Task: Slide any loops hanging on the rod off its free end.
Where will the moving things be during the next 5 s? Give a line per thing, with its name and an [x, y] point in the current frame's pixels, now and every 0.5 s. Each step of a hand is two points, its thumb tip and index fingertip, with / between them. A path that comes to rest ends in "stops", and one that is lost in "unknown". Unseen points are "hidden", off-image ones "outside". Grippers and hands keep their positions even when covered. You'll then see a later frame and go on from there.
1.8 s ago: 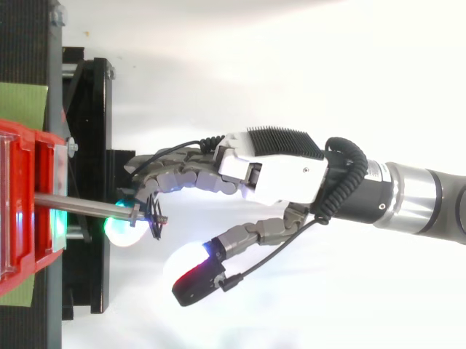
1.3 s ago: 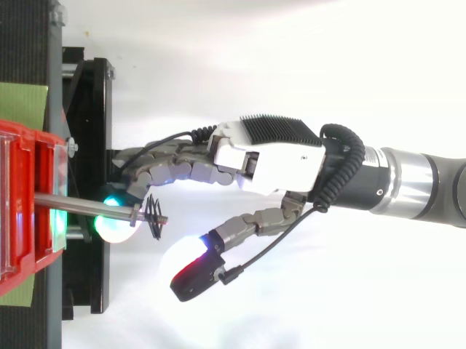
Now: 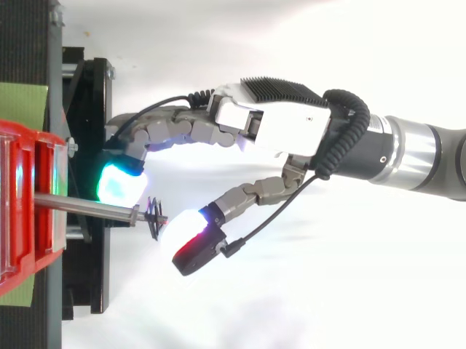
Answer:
black rectangular loop: [152, 218] [152, 218] [152, 218] [152, 219] [156, 219] [166, 221] [184, 225] [203, 229] [236, 229] [253, 227] [248, 219]
black rectangular loop: [157, 219] [157, 219] [157, 219] [157, 220] [160, 220] [170, 221] [190, 224] [209, 228] [247, 228] [265, 226] [259, 224]
black rectangular loop: [154, 218] [154, 218] [154, 218] [154, 219] [158, 219] [168, 220] [188, 224] [207, 227] [244, 226] [263, 225] [258, 222]
threaded metal rod: [101, 209] [101, 209] [101, 209] [101, 209] [101, 209] [102, 207] [103, 200] [104, 194] [104, 196] [103, 202] [103, 203]
five-fingered robot hand: [168, 256]/[118, 207] [167, 253]/[122, 208] [167, 254]/[120, 208] [165, 255]/[134, 213] [163, 253]/[143, 218] [172, 253]/[157, 223] [195, 256]/[179, 229] [218, 260]/[202, 236] [255, 260]/[236, 237] [272, 260]/[255, 239] [265, 251]/[256, 242]

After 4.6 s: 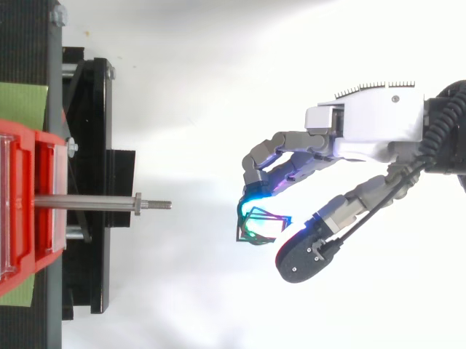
black rectangular loop: [256, 227] [246, 217] [244, 213] [250, 212] [245, 211] [243, 210] [243, 209] [243, 208] [249, 208] [257, 209] [255, 212]
black rectangular loop: [267, 226] [257, 224] [255, 221] [261, 227] [257, 225] [258, 227] [264, 231] [266, 234] [272, 234] [279, 236] [282, 240]
black rectangular loop: [265, 225] [256, 222] [255, 219] [262, 220] [255, 218] [255, 218] [258, 220] [259, 222] [265, 223] [271, 225] [276, 230]
five-fingered robot hand: [275, 260]/[258, 240] [262, 249]/[256, 242] [261, 247]/[256, 243] [271, 262]/[260, 245] [261, 250]/[259, 246] [264, 254]/[260, 246] [274, 267]/[262, 246] [277, 270]/[262, 246] [283, 271]/[269, 248] [289, 272]/[277, 250] [292, 274]/[279, 251]

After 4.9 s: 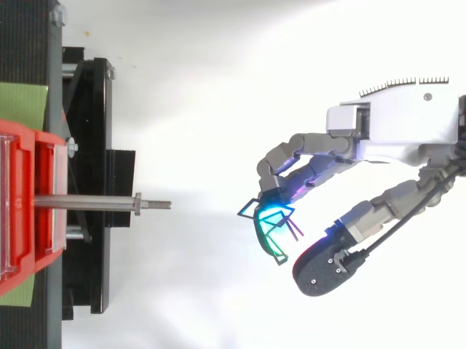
black rectangular loop: [261, 213] [233, 206] [228, 204] [224, 202] stops
black rectangular loop: [281, 239] [287, 245] [282, 244] [278, 242] [280, 243] [284, 242] [279, 246] [280, 247] [285, 248] stops
black rectangular loop: [275, 228] [277, 241] [276, 240] [274, 240] [277, 244] [280, 246] [277, 245] [277, 246] [279, 246] [278, 245] [275, 243]
five-fingered robot hand: [291, 273]/[279, 251] [298, 278]/[280, 251] [291, 269]/[279, 251] [283, 260]/[278, 250] [288, 269]/[279, 250] [291, 273]/[279, 251] [281, 265]/[277, 251] [282, 269]/[277, 252] [288, 273]/[281, 252] [286, 272]/[281, 253] [283, 272]/[278, 252]

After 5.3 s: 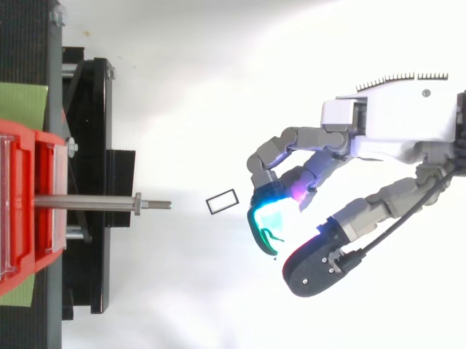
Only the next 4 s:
black rectangular loop: [282, 246] [279, 250] [254, 248] stops
black rectangular loop: [272, 240] [270, 238] [266, 234] stops
five-fingered robot hand: [281, 273]/[275, 249] [279, 270]/[272, 247] [275, 265]/[268, 244] stops

